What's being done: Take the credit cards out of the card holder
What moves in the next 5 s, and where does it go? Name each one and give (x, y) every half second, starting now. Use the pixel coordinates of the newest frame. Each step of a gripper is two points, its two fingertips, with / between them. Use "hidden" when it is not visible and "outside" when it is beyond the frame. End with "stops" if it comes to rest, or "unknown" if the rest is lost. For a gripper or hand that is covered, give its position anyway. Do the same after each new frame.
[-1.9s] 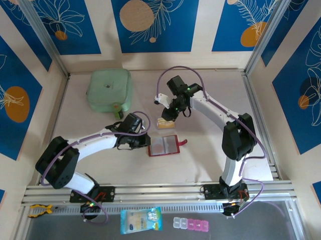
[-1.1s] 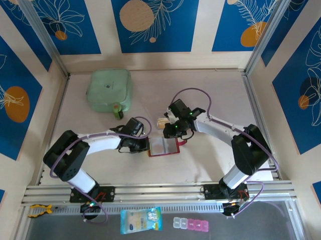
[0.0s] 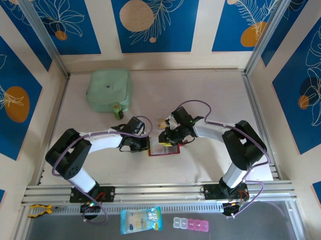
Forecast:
robot's left gripper: (148, 148)/(149, 148) (148, 148)/(149, 148) (148, 148)/(149, 148) (148, 148)/(148, 148) (149, 143)/(151, 142) (153, 146)/(157, 145) (156, 146)/(158, 145) (159, 142)/(162, 141) (168, 140)/(172, 138) (170, 140)/(175, 138) (159, 141)/(165, 140)
robot's right gripper: (160, 143)/(163, 144) (157, 143)/(161, 144) (159, 144)/(163, 145) (161, 144)/(165, 145) (161, 145)/(164, 146) (162, 144)/(164, 146) (162, 144)/(165, 146) (166, 138)/(169, 140) (175, 136)/(179, 138) (178, 139)/(181, 141) (175, 146)/(179, 147)

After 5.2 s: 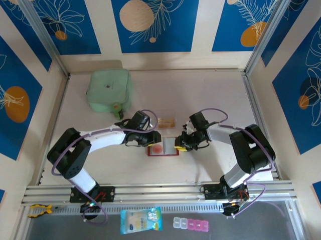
robot's left gripper: (155, 142)/(160, 141) (151, 146)/(155, 145) (150, 147)/(153, 146) (150, 147)/(151, 146) (150, 146)/(151, 146) (150, 146)/(151, 146) (150, 146)/(151, 146) (150, 146)/(151, 146) (150, 146)/(151, 146) (153, 143)/(153, 143) (153, 146)/(154, 146)
robot's right gripper: (175, 147)/(178, 148) (176, 143)/(179, 145) (171, 139)/(174, 140) (165, 142)/(168, 142) (162, 143)/(163, 144) (161, 144)/(163, 145) (160, 145)/(162, 145) (161, 144)/(163, 145) (162, 144)/(164, 145) (161, 141)/(164, 142) (163, 142)/(166, 143)

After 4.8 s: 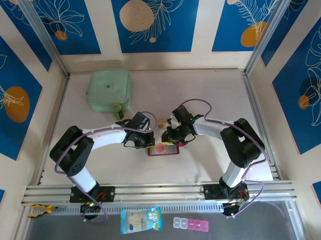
red and white credit card: (160, 145) (160, 145) (160, 145) (160, 145) (160, 145) (160, 145) (161, 145) (165, 145) (168, 144) stops
robot's right gripper: (163, 142)/(165, 143) (163, 143)/(166, 144) (163, 144)/(166, 145) (163, 144)/(167, 145) (163, 144)/(167, 145) (163, 145)/(165, 145) (165, 144)/(165, 144) (171, 144)/(171, 144) (173, 143)/(173, 143) (171, 142)/(172, 142) (170, 141)/(171, 141)

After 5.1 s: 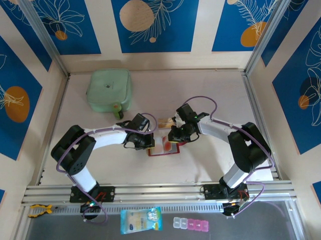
red and white credit card: (168, 143) (168, 143) (171, 140) (175, 126) (173, 114) (170, 111) (166, 113) stops
robot's left gripper: (153, 147)/(154, 147) (153, 147)/(154, 147) (153, 147)/(154, 147) (153, 147)/(154, 146) (152, 145)/(154, 145) (148, 144)/(151, 144) (147, 145)/(149, 145) (147, 146)/(149, 145) (148, 147)/(149, 147) stops
robot's right gripper: (170, 141)/(171, 141) (170, 141)/(170, 141) (174, 136)/(174, 136) (178, 124)/(178, 124) (175, 109)/(175, 109) (170, 107)/(170, 107) (170, 111)/(170, 110) (171, 112)/(171, 111) (167, 120)/(168, 120) (165, 128)/(165, 128) (164, 137)/(164, 137)

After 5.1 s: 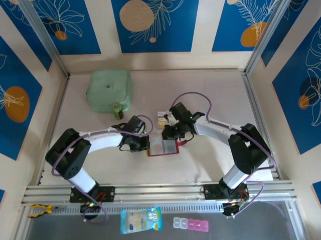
robot's left gripper: (148, 148)/(148, 148) (148, 149)/(148, 149) (148, 149)/(148, 149) (148, 149)/(148, 149) (148, 149)/(148, 149) (148, 149)/(148, 149) (147, 148)/(148, 148) (149, 144)/(151, 143) (152, 144)/(156, 143) stops
robot's right gripper: (164, 138)/(164, 138) (159, 140)/(161, 140) (157, 143)/(161, 144) (155, 144)/(158, 144) (157, 145)/(160, 146) (159, 144)/(162, 145) (161, 145)/(163, 145) (164, 145)/(165, 145) stops

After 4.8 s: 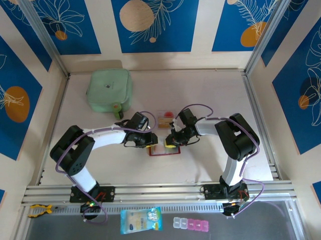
robot's left gripper: (153, 145)/(157, 143) (154, 145)/(157, 144) (157, 144)/(160, 143) (162, 141)/(166, 139) (170, 142)/(175, 140) (172, 145)/(177, 143) (170, 138)/(175, 137) (154, 142)/(157, 141) (152, 144)/(153, 144) (151, 147)/(152, 147) (151, 147)/(152, 147)
robot's right gripper: (166, 146)/(166, 146) (166, 146)/(166, 146) (166, 145)/(166, 146) (173, 134)/(174, 134) (183, 134)/(184, 134) (185, 134)/(186, 135) (182, 136)/(183, 137) (171, 140)/(173, 141) (167, 142)/(168, 142) (166, 143)/(167, 144) (164, 144)/(166, 144)

